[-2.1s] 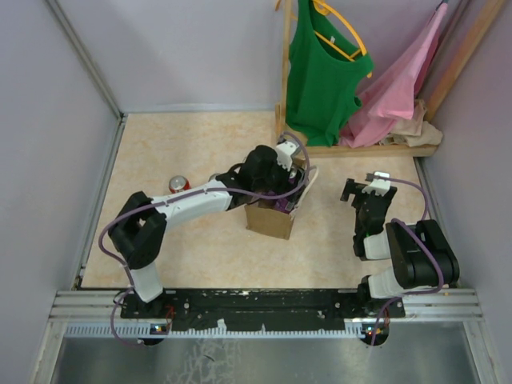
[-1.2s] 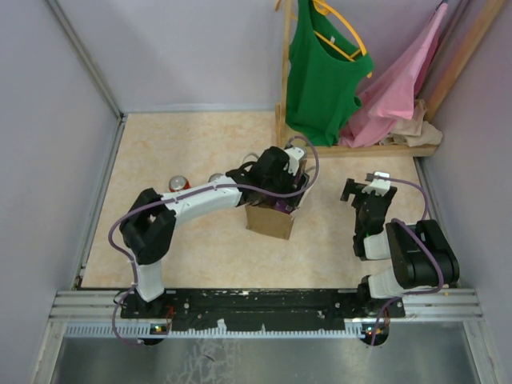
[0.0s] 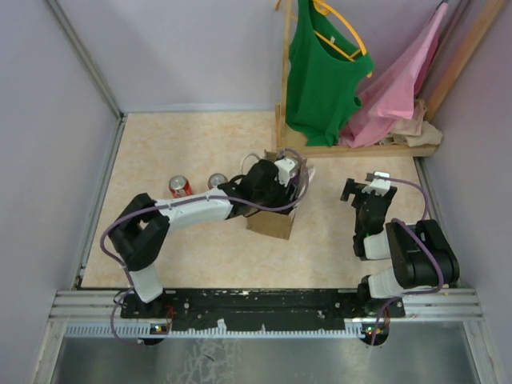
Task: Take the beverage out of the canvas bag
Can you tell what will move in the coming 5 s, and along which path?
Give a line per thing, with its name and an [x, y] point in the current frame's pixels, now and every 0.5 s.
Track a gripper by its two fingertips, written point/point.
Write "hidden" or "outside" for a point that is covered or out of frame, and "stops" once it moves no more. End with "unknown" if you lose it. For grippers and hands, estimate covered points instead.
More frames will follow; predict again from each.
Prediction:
purple soda can: [282, 199] [280, 191] [271, 175] [232, 167] [200, 179] [205, 201] [213, 212] [215, 218] [216, 221] stops
robot's left gripper: [282, 196]/[296, 206] [273, 186]/[286, 199] [265, 166]/[280, 181] [221, 158]/[240, 173] [180, 170]/[203, 177] [198, 200]/[217, 206] [204, 208]/[222, 212] [206, 213]/[223, 217] [203, 210]/[227, 216] [207, 188]/[234, 195] [255, 161]/[277, 177]

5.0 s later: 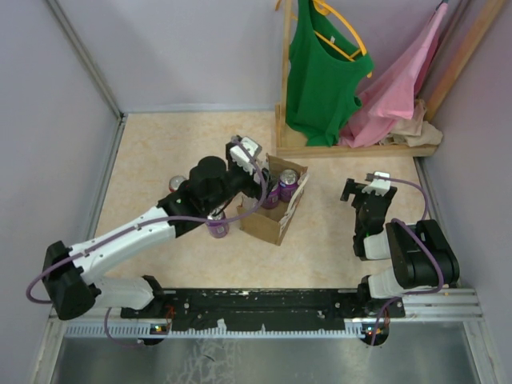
purple soda can: [269, 193] [269, 193] [269, 193] [269, 193] [269, 193] [269, 193] [276, 170] [252, 145] [188, 148] [186, 188] [187, 217]
robot's left gripper: [257, 161]/[279, 178] [273, 171]/[293, 189] [263, 177]/[284, 192] [257, 181]/[278, 196] [261, 183]/[277, 194] [263, 183]/[279, 194] [264, 160]/[280, 172] [238, 135]/[257, 149] [170, 143]/[195, 146] [169, 199]/[191, 199] [174, 217]/[195, 216]

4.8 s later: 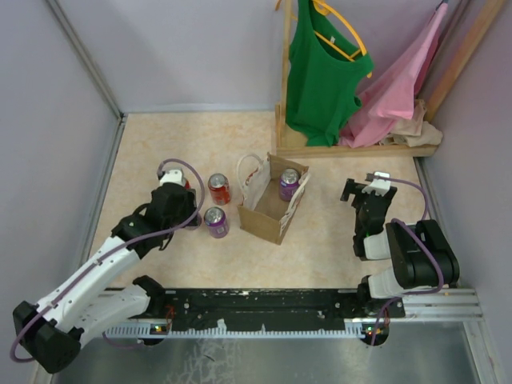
brown canvas bag: [273, 199] [273, 199] [273, 199] [273, 199] [273, 199] [273, 199] [273, 199] [278, 196] [286, 189] [290, 186] [290, 186]
purple soda can: [289, 185] [289, 185] [289, 185] [289, 185] [289, 185] [289, 185] [289, 185] [293, 181] [299, 174] [303, 153] [277, 150]
robot's left gripper: [174, 212]/[195, 211] [173, 219]/[194, 217] [171, 220]/[198, 216] [179, 182]/[206, 182] [258, 152]/[280, 170] [282, 162]/[300, 179] [279, 169]/[297, 185] [286, 174]/[298, 184] [295, 163]/[308, 172] [295, 146]/[309, 156] [275, 136]/[290, 150]

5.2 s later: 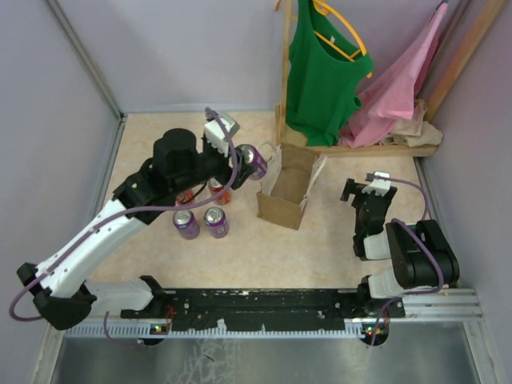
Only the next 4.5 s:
purple soda can: [252, 162] [235, 182] [235, 198] [243, 208] [242, 212] stops
robot's left gripper: [239, 152]/[256, 166] [222, 175]/[240, 185] [229, 190]/[246, 198] [237, 199]/[253, 208] [234, 203]/[251, 210] [228, 200]/[252, 208] [210, 171]/[238, 176] [128, 161]/[156, 151] [116, 189]/[138, 172] [115, 191]/[136, 172]

